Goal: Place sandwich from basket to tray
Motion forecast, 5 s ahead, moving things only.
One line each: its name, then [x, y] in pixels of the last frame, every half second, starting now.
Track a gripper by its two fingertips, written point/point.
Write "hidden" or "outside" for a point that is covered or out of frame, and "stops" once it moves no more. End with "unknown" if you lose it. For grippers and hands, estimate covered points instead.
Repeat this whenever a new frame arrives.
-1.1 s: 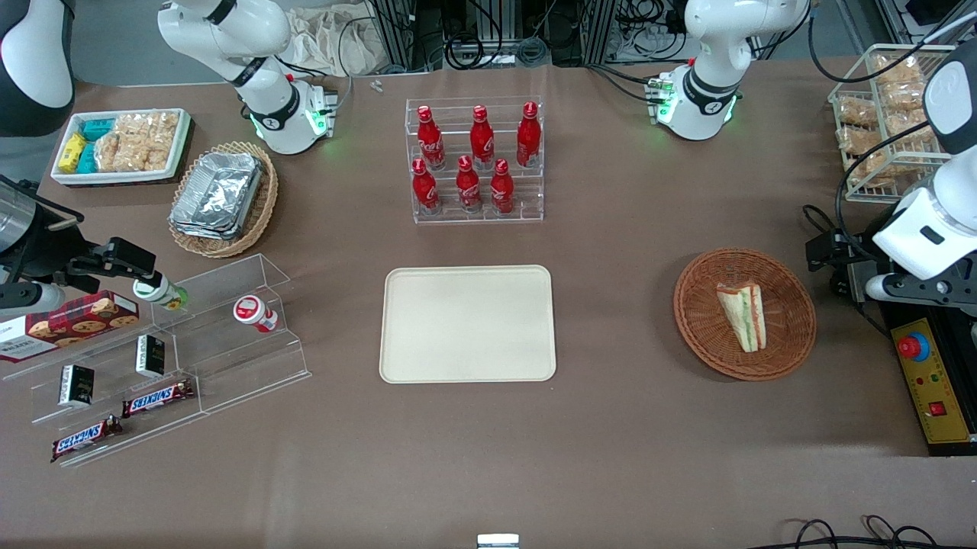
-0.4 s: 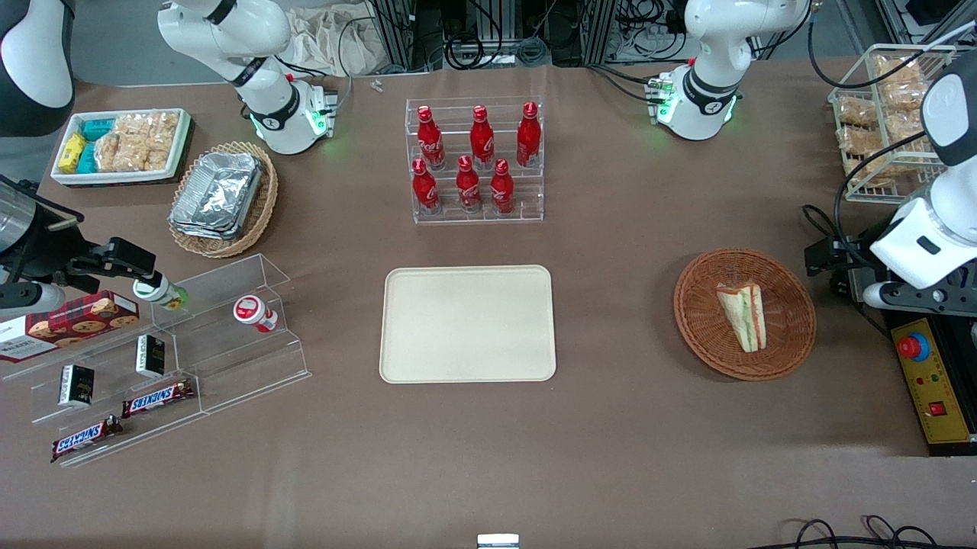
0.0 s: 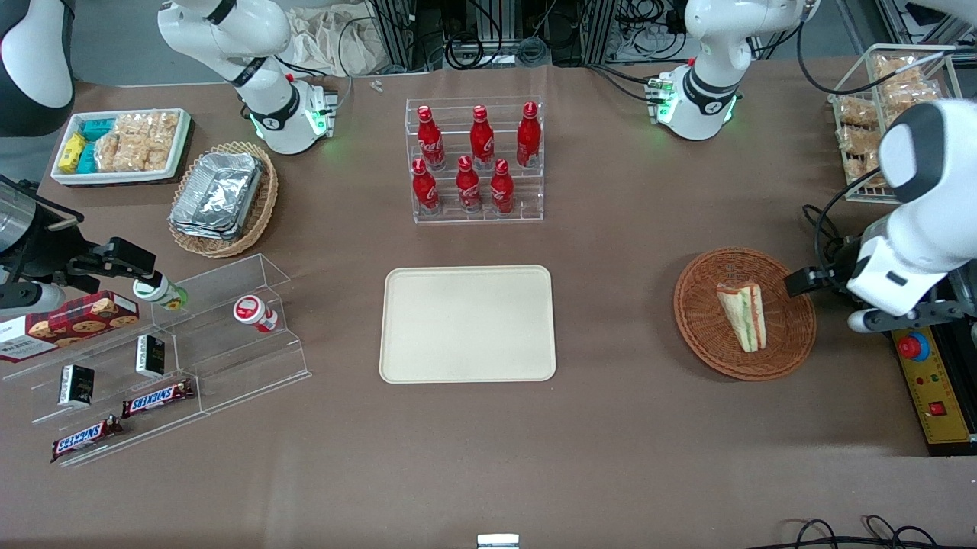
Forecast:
wrapped triangular sandwich: [742, 316] [742, 316] [742, 316] [744, 313] [746, 310] [758, 304] [739, 295] [629, 308] [553, 325] [528, 329] [528, 329]
gripper: [789, 296]/[842, 288] [755, 310]/[797, 296] [741, 311]/[778, 295] [725, 316]/[761, 302] [732, 313]/[748, 307] [754, 299]/[765, 296] [757, 281]/[766, 280] [616, 295]/[624, 295] [539, 319]/[545, 319] [522, 322]/[528, 321] [515, 333]/[548, 331]

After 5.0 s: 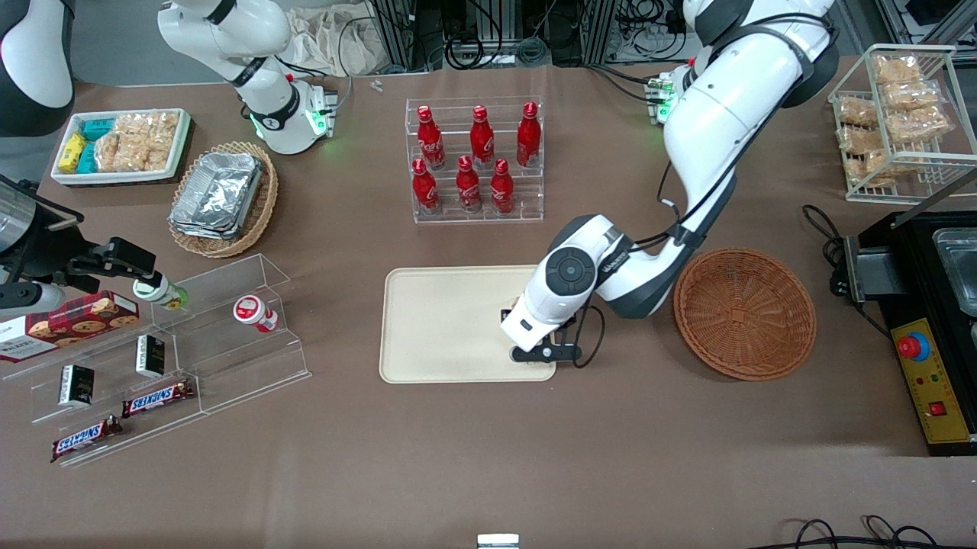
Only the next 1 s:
gripper: [515, 331]/[546, 330] [578, 332]/[627, 324] [663, 310]/[719, 303]

